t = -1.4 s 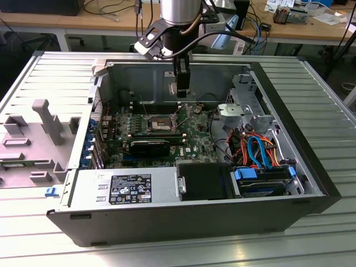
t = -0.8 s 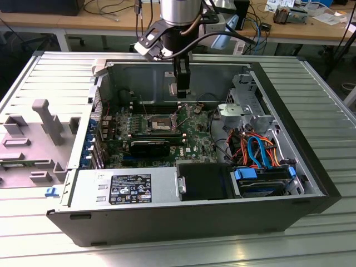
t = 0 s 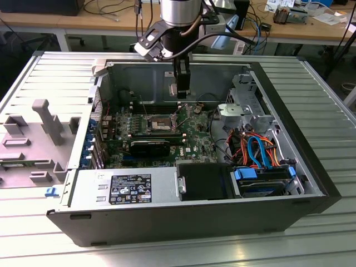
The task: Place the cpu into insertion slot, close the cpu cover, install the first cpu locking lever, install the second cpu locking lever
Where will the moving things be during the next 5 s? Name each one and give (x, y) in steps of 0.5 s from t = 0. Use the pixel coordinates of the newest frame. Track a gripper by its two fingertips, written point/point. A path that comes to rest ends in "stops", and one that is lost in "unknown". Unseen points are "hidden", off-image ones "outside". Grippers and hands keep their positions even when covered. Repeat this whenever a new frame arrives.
gripper: (182, 98)/(180, 87) (182, 98)/(180, 87) (182, 99)/(180, 87) (182, 104)/(180, 92) (182, 106)/(180, 94) (182, 108)/(180, 96) (182, 112)/(180, 100) (182, 113)/(180, 102) (182, 115)/(180, 103) (182, 116)/(180, 104) (182, 120)/(180, 108)

